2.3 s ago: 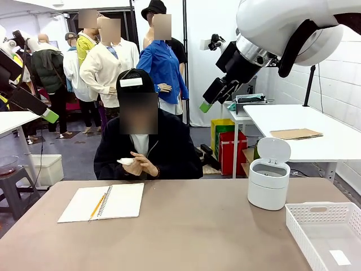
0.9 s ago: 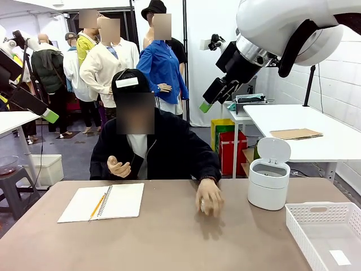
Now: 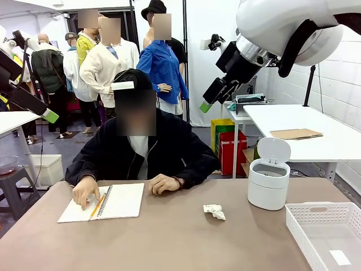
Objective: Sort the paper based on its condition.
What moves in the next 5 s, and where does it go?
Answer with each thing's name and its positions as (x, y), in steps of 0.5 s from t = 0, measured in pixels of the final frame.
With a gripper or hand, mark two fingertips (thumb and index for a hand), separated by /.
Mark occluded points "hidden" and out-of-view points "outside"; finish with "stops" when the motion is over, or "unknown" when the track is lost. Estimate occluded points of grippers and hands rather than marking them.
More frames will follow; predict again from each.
orange pencil: (98, 207) (100, 198) (112, 184) (115, 189) (115, 189) (114, 189) (113, 189) (112, 189) stops
hand on the left: (99, 199)/(84, 209) (106, 200)/(100, 206) (120, 189)/(118, 195) (120, 191)/(124, 198) (121, 192)/(124, 198) (120, 192)/(123, 198) (119, 192)/(122, 198) (119, 192)/(121, 198) (118, 193)/(121, 198) stops
hand on the right: (151, 191)/(155, 194) (145, 190)/(147, 194) (138, 189)/(134, 197) (132, 193)/(132, 199) stops
robot's right gripper: (219, 103)/(202, 111) (219, 103)/(202, 111) (217, 109)/(201, 116) (214, 142)/(198, 152) (211, 172)/(196, 183) (218, 191)/(204, 206) (218, 191)/(204, 206) (221, 194)/(208, 209) (221, 201)/(210, 215) (220, 209)/(209, 222) (219, 210)/(208, 222)

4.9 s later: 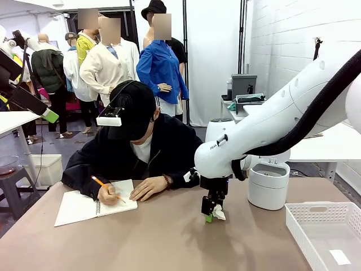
crumpled white paper: (215, 212) (215, 211) (223, 203) (246, 171) (267, 158) (272, 154) (269, 157) (264, 172) hidden hidden hidden
white notebook page: (117, 198) (117, 198) (117, 198) (117, 198) (117, 198) (117, 198) (117, 198) (117, 198) (118, 198) (123, 198) (126, 198)
open spiral notebook: (97, 202) (97, 202) (97, 202) (97, 202) (97, 202) (97, 202) (97, 202) (97, 202) (98, 202) (104, 200) (109, 199)
orange pencil: (109, 190) (115, 187) (115, 188) (115, 188) (114, 188) (113, 188) (113, 188) (111, 189) (109, 190) (101, 197) (95, 203)
hand on the left: (114, 193)/(118, 197) (120, 190)/(125, 195) (120, 190)/(125, 196) (120, 190)/(124, 196) (119, 190)/(123, 196) (119, 190)/(123, 196) (118, 191)/(122, 197) (117, 191)/(120, 197) (113, 193)/(116, 199) (102, 203)/(99, 209) (94, 209)/(85, 215)
hand on the right: (131, 194)/(130, 199) (131, 194)/(130, 199) (131, 194)/(130, 199) (131, 194)/(130, 199) (131, 194)/(130, 199) (131, 194)/(130, 199) (131, 194)/(130, 199) (131, 194)/(130, 199) (133, 192)/(131, 198) (138, 186)/(135, 197) (140, 182)/(136, 196)
robot's right gripper: (220, 209)/(208, 222) (218, 211)/(210, 219) (222, 206)/(217, 210) (246, 173)/(240, 177) (270, 159)/(264, 163) (272, 155)/(266, 159) (271, 154)/(264, 158) (274, 150)/(260, 159) (273, 147)/(257, 158) stops

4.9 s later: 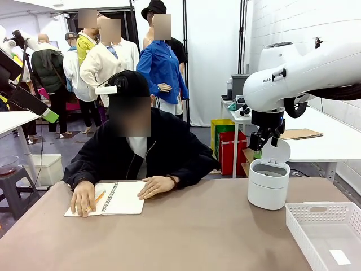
white notebook page: (126, 198) (126, 198) (126, 190) (125, 179) (124, 169) (127, 152) (128, 161) (117, 164) (132, 161) (144, 158) (184, 193)
hand on the left: (94, 211)/(85, 216) (95, 204)/(87, 212) (97, 204)/(89, 213) (99, 207)/(93, 215) (102, 209)/(96, 217) (102, 186)/(95, 195) (119, 153)/(121, 169) (124, 158)/(124, 166) (126, 152)/(140, 167) (124, 146)/(142, 170) (104, 164)/(118, 179)
hand on the right: (143, 180)/(138, 196) (129, 187)/(126, 197) (122, 179)/(120, 186) (118, 167)/(115, 172) (114, 155)/(110, 158) (130, 142)/(127, 146) (128, 150)/(123, 157) (129, 155)/(124, 153) (122, 150)/(118, 155) (136, 150)/(139, 155) (165, 189)/(175, 192)
robot's right gripper: (274, 147)/(258, 158) (266, 138)/(248, 149) (241, 110)/(223, 118) (219, 101)/(204, 107) (211, 103)/(197, 109) (207, 103)/(193, 109) stops

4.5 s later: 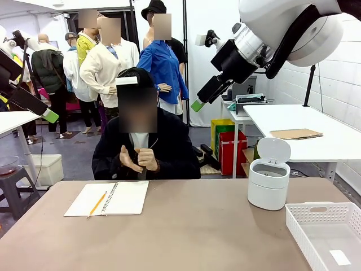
white notebook page: (144, 158) (184, 193) (208, 213) stops
orange pencil: (97, 205) (97, 205) (97, 205) (97, 205) (97, 205) (90, 198) (98, 195) (99, 196) (100, 196) (101, 197) (107, 190)
hand on the left: (124, 146)/(142, 170) (104, 164)/(118, 179) (93, 175)/(104, 184) (91, 175)/(104, 183) (99, 180)/(93, 188) (96, 194)/(91, 202) (104, 197)/(100, 202) (105, 198)/(104, 202) (106, 198)/(105, 202) (107, 198)/(106, 203) (113, 191)/(114, 196)
hand on the right: (136, 150)/(139, 155) (165, 189)/(175, 192) (171, 202)/(181, 204) (153, 184)/(156, 189) (147, 186)/(147, 196) (136, 205)/(139, 215) (123, 181)/(121, 185) (118, 178)/(116, 184) (112, 180)/(112, 185) (111, 178)/(112, 184) (124, 186)/(123, 194)
robot's right gripper: (208, 103)/(193, 109) (208, 103)/(193, 109) (208, 103)/(193, 109) (208, 104)/(194, 110) (210, 128)/(193, 132) (216, 153)/(201, 160) (217, 175)/(203, 182) (217, 199)/(206, 209) (210, 199)/(202, 213) (213, 207)/(204, 220) (212, 207)/(203, 221)

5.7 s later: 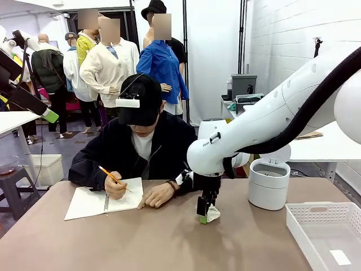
white notebook page: (209, 213) (211, 212) (212, 210) (213, 210) (215, 210) (217, 198) (243, 163) (259, 148) (263, 147) (263, 149) (263, 150)
orange pencil: (115, 179) (119, 182) (122, 185) (123, 185) (122, 185) (121, 185) (120, 185) (119, 185) (118, 185) (122, 184) (122, 184)
hand on the left: (120, 181)/(126, 186) (123, 183)/(128, 188) (126, 185)/(131, 190) (127, 185)/(131, 191) (126, 185)/(131, 191) (125, 186)/(129, 191) (124, 186)/(129, 191) (123, 186)/(127, 191) (122, 186)/(126, 191) (125, 185)/(130, 190) (126, 185)/(130, 190)
robot's right gripper: (211, 210)/(203, 224) (210, 211)/(203, 222) (210, 212)/(203, 220) (211, 213)/(205, 220) (211, 215)/(208, 218) (209, 202)/(206, 205) (235, 167)/(234, 171) (255, 145)/(254, 149) (253, 148)/(253, 152) (252, 154)/(252, 158) (254, 153)/(253, 157)

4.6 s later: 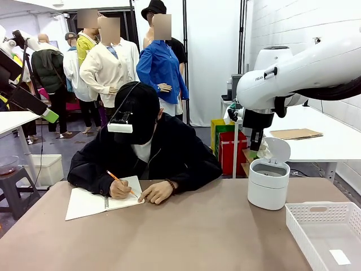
open spiral notebook: (105, 197) (105, 197) (105, 197) (105, 197) (105, 197) (105, 197) (105, 197) (105, 197) (105, 197) (107, 197) (122, 198)
orange pencil: (122, 184) (122, 184) (122, 184) (121, 184) (120, 184) (119, 184) (118, 184) (118, 184) (113, 178) (100, 198) (104, 198)
hand on the left: (126, 185)/(131, 190) (126, 185)/(130, 190) (126, 185)/(130, 190) (125, 185)/(129, 190) (125, 185)/(128, 190) (124, 185)/(127, 190) (123, 185)/(126, 190) (122, 185)/(126, 190) (120, 181)/(124, 186) (108, 196)/(101, 209) (105, 209)/(96, 216)
hand on the right: (144, 193)/(139, 202) (144, 193)/(139, 202) (144, 193)/(139, 202) (144, 193)/(139, 202) (144, 193)/(139, 202) (144, 193)/(139, 202) (144, 193)/(139, 202) (144, 193)/(139, 202) (144, 193)/(139, 202) (135, 188)/(136, 203) (142, 182)/(135, 189)
robot's right gripper: (253, 153)/(252, 157) (254, 153)/(253, 157) (254, 152)/(254, 157) (260, 149)/(258, 161) (249, 152)/(247, 166) (250, 151)/(248, 165) (250, 151)/(248, 165) (237, 150)/(233, 164) (214, 128)/(207, 143) (206, 99)/(197, 112) (200, 88)/(189, 97)

